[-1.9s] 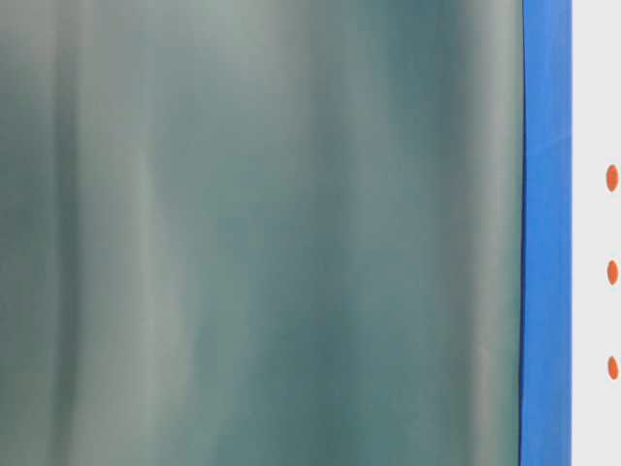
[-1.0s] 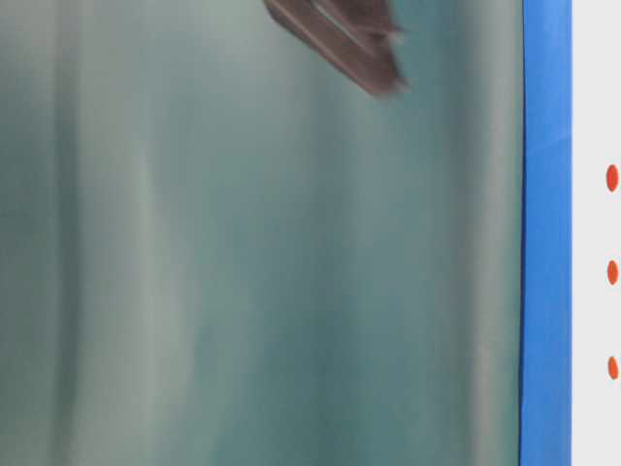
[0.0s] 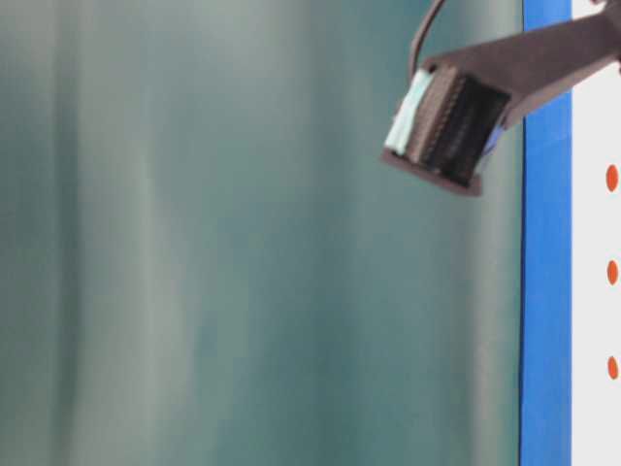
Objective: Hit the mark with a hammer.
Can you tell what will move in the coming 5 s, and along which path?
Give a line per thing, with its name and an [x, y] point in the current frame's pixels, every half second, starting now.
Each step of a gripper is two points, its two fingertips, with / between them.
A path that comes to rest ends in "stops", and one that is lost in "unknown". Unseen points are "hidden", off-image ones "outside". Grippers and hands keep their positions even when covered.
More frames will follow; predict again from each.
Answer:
wooden mallet: hidden hidden [604, 325] [506, 318] [444, 307] [398, 295] [359, 286] [355, 284] [355, 283] [357, 283] [363, 282]
right gripper: outside outside [619, 277]/[619, 277] [540, 268]/[522, 273] [478, 275]/[449, 279] [429, 287]/[391, 289] [387, 297]/[342, 296] [383, 297]/[339, 294] [383, 296]/[340, 293] [385, 295]/[342, 293] [393, 293]/[350, 292]
left gripper: outside outside outside outside outside outside outside outside outside [255, 444]/[306, 448] [278, 390]/[320, 392]

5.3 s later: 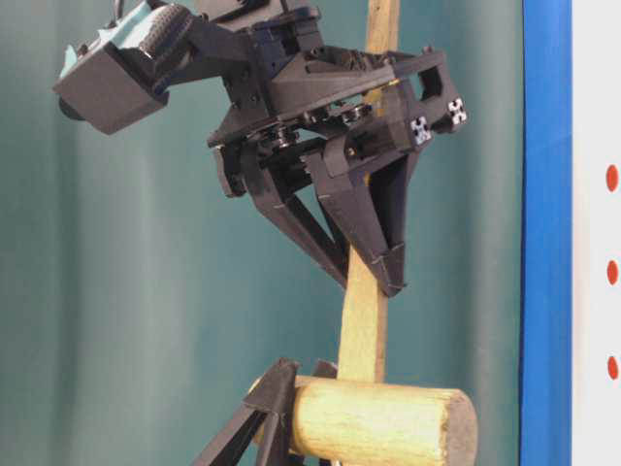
wooden mallet: [367, 282] [386, 283] [409, 285] [423, 286] [424, 287] [427, 289] [407, 249] [386, 208] [375, 180] [380, 230] [471, 245]
right gripper: [397, 291]/[354, 291] [402, 277]/[365, 275] [405, 258]/[376, 254] [444, 249]/[414, 245] [503, 254]/[471, 255] [498, 254]/[479, 258] [471, 211]/[456, 214] [445, 167]/[431, 168] [433, 136]/[421, 138] [440, 186]/[428, 189] [532, 198]/[518, 201]
left gripper: [290, 361]/[328, 363] [310, 366]/[334, 364] [334, 374]/[339, 366] [348, 379]/[340, 368] [346, 382]/[338, 370] [347, 384]/[340, 370] [335, 409]/[328, 398] [323, 433]/[316, 427] outside outside outside

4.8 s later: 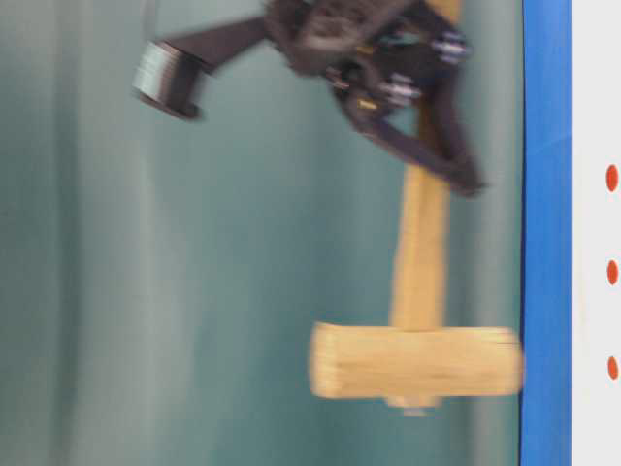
wooden mallet: [423, 233] [545, 264] [396, 212] [373, 160] [553, 136] [419, 124] [401, 83] [493, 58] [489, 56] [438, 66] [435, 142]
right gripper: [478, 189]/[466, 192] [615, 212]/[599, 213] [454, 171]/[442, 172] [432, 115]/[420, 118] [619, 84]/[619, 86] [481, 84]/[470, 86] [463, 36]/[452, 38] outside [511, 8]/[500, 10] [504, 14]/[493, 16] [504, 86]/[493, 88]

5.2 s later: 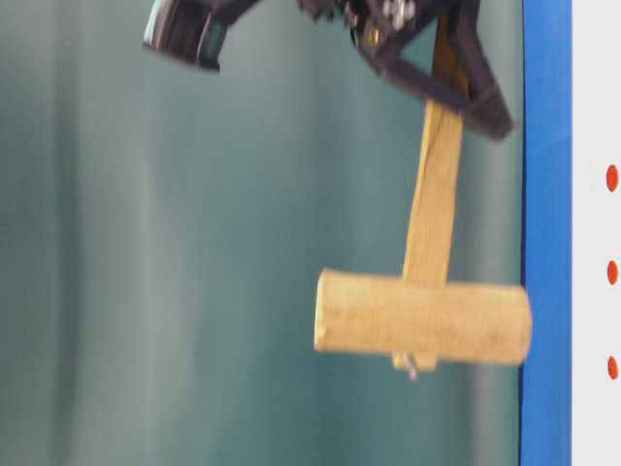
wooden mallet: [436, 189] [431, 271] [433, 276] [433, 276] [436, 279] [446, 284] [469, 296] [472, 301] [484, 304] [487, 304] [489, 300]
right gripper: [507, 132]/[496, 134] [506, 220]/[494, 222] [508, 223]/[496, 225] [509, 223]/[497, 225] [512, 223]/[498, 226] [511, 225]/[487, 225] [507, 234]/[461, 229] [522, 241]/[461, 240] [548, 250]/[493, 251] [550, 251]/[517, 257] [555, 248]/[521, 255]
left gripper: outside outside outside [372, 360]/[361, 349] [383, 356]/[374, 347] [387, 359]/[388, 354] [394, 364]/[423, 379] [401, 364]/[430, 400] [408, 369]/[434, 407] [403, 364]/[432, 406] [390, 348]/[425, 402]

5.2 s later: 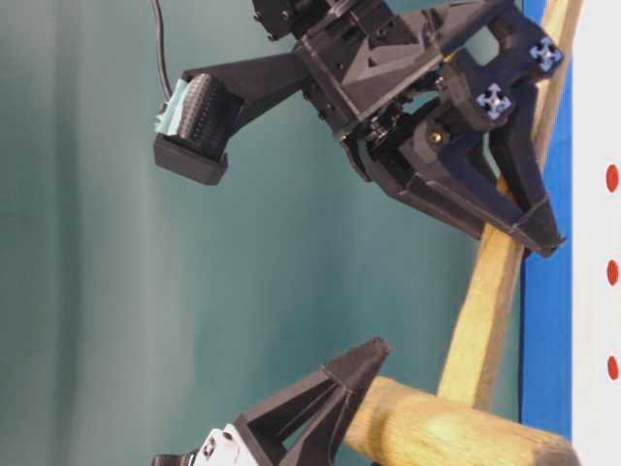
wooden mallet: [490, 299] [500, 252] [510, 204] [529, 203] [598, 227] [619, 301] hidden hidden hidden hidden hidden
right gripper: [557, 248]/[522, 254] [547, 187]/[516, 192] [538, 127]/[510, 130] [555, 113]/[528, 118] [608, 109]/[602, 116] [619, 191]/[619, 196] [619, 257]/[619, 262] outside outside outside [619, 180]/[619, 209]

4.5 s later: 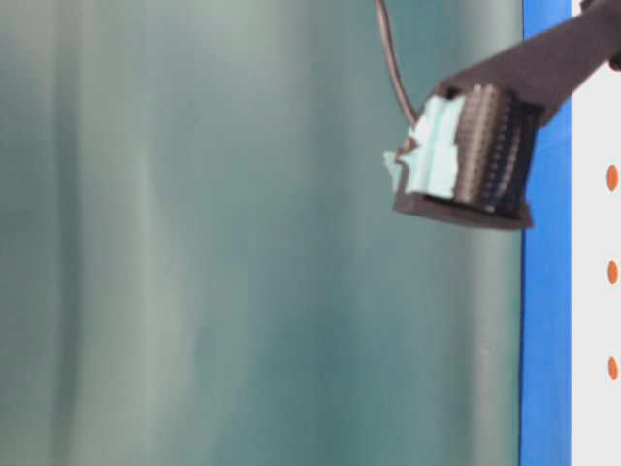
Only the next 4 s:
right gripper: outside [619, 180]/[619, 209] [493, 97]/[474, 127] outside outside outside outside outside outside

